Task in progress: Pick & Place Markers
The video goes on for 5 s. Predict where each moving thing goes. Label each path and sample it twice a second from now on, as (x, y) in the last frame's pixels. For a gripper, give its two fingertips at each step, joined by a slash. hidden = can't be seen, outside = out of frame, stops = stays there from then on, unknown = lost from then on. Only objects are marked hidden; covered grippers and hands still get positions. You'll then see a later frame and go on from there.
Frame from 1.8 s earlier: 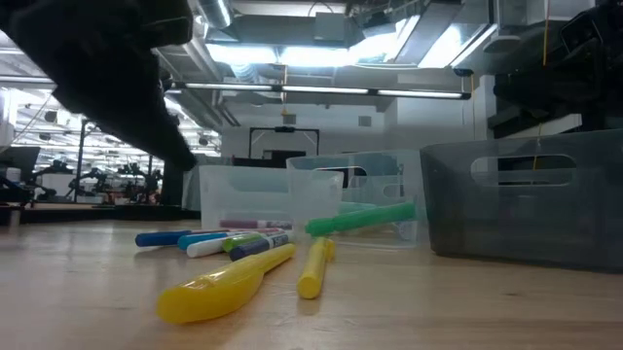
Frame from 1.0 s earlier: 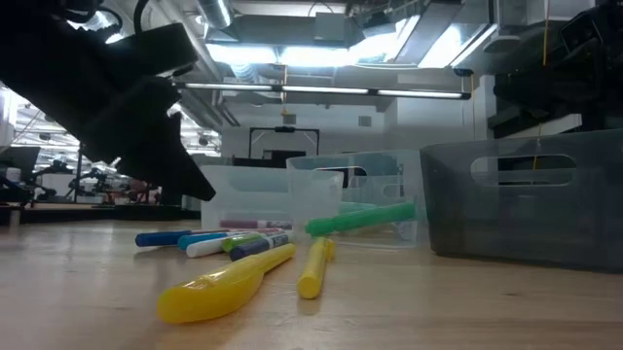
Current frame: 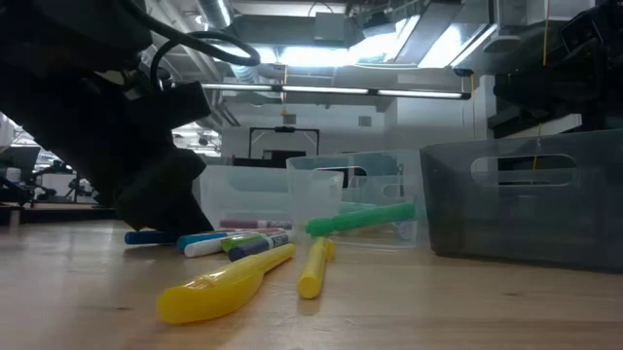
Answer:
dark blue marker: (187, 236) (189, 223) (191, 211) (202, 167) (214, 119) (232, 113) (252, 117) (272, 121) (279, 132) (283, 142) (277, 154)
robot's left gripper: (205, 238)/(211, 243) (204, 243)/(206, 244) (207, 216)/(209, 217) (216, 164)/(218, 164) (223, 112)/(225, 112) (238, 91)/(241, 91) (258, 104)/(260, 104) (278, 121)/(280, 121) (286, 131)/(288, 131) (289, 143)/(291, 143) (285, 155)/(287, 155)

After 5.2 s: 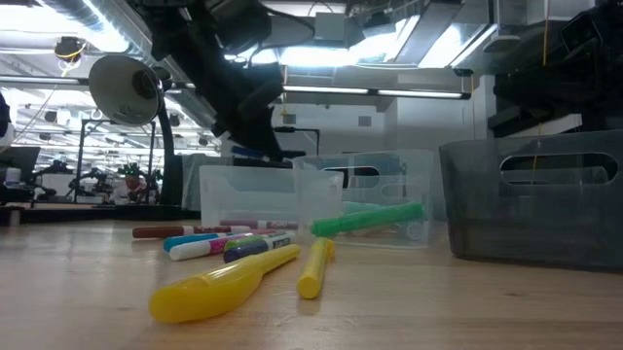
dark blue marker: (274, 159) (271, 160) (269, 161) (267, 161) (267, 195) (267, 219) stops
robot's left gripper: (279, 160)/(281, 160) (278, 162)/(279, 162) (276, 164)/(277, 164) (276, 164)/(277, 164) (276, 164)/(278, 164) (278, 163)/(280, 162) (288, 152)/(290, 151) (263, 125)/(260, 121) (169, 148)/(163, 144) (181, 180)/(180, 182) (191, 210)/(195, 220)

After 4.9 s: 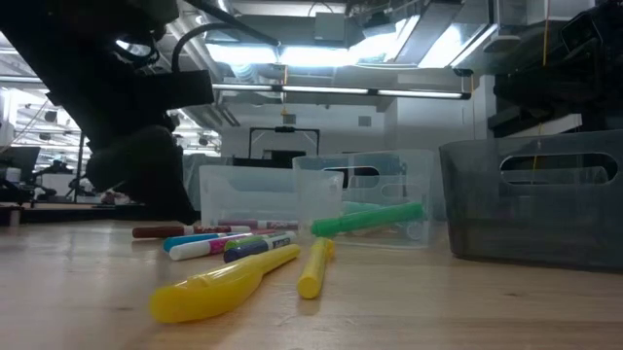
brown marker: (192, 231) (191, 231) (191, 231) (191, 231) (191, 231) (196, 231) (205, 230) (221, 215) (243, 184) (261, 141) (281, 111)
robot's left gripper: (190, 211)/(193, 222) (194, 216)/(200, 225) (196, 230)/(201, 237) (191, 241)/(192, 242) (191, 241)/(192, 242) (197, 240)/(198, 241) (210, 237)/(211, 237) (234, 217)/(234, 217) (253, 184)/(253, 184) (270, 142)/(270, 141) (288, 112)/(288, 110)

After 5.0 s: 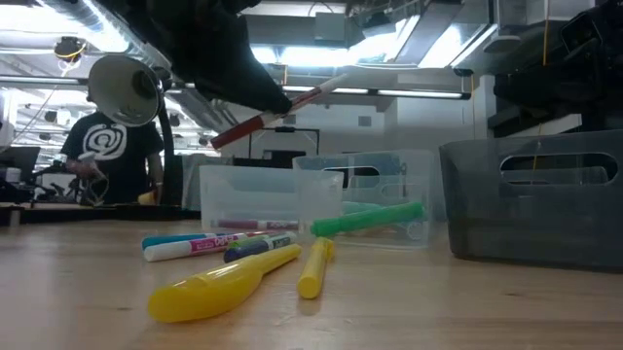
brown marker: (281, 111) (294, 109) (285, 107) (267, 125) (266, 128) (265, 130) (265, 132) (263, 143) (261, 162) (263, 217) (263, 217)
robot's left gripper: (288, 112)/(288, 110) (302, 108)/(303, 107) (285, 110)/(286, 110) (270, 128)/(272, 128) (269, 131)/(270, 132) (269, 131)/(270, 131) (269, 132)/(270, 132) (269, 140)/(270, 140) (264, 167)/(266, 168) (264, 166)/(266, 168) (270, 159)/(273, 160)

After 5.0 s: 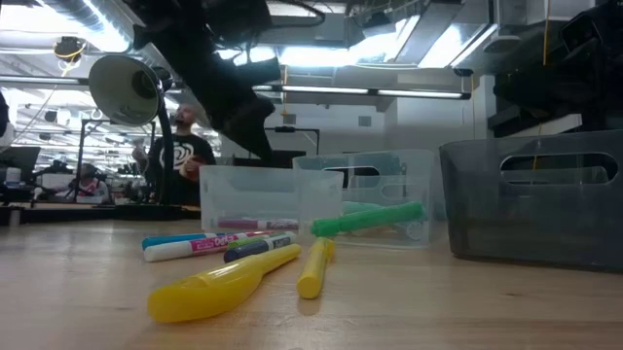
robot's left gripper: (270, 159)/(273, 160) (272, 142)/(273, 142) (248, 111)/(247, 109) (235, 161)/(237, 159) (235, 219)/(238, 219) (233, 223)/(235, 223) (223, 226)/(228, 227) (221, 226)/(229, 226) (215, 230)/(221, 232) (213, 248)/(219, 253) (212, 250)/(213, 251)

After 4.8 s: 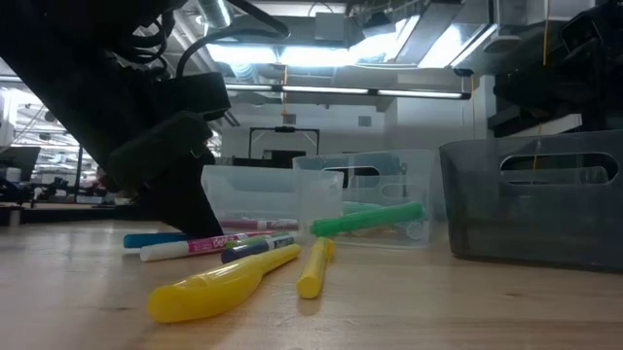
light blue marker: (197, 239) (200, 219) (216, 170) (225, 123) (224, 92) (227, 101) (236, 96) (240, 81) (252, 103) (280, 122) (279, 133)
pink marker with white cap: (209, 245) (201, 249) (196, 248) stops
navy Expo marker: (260, 248) (279, 248) (275, 249) (270, 249) stops
robot's left gripper: (210, 249)/(215, 252) (209, 239)/(210, 240) (230, 167)/(231, 166) (236, 127)/(237, 127) (233, 95)/(234, 94) (233, 104)/(234, 103) (241, 101)/(242, 100) (240, 80)/(241, 79) (259, 104)/(260, 104) (285, 122)/(285, 122) (284, 136)/(285, 137)

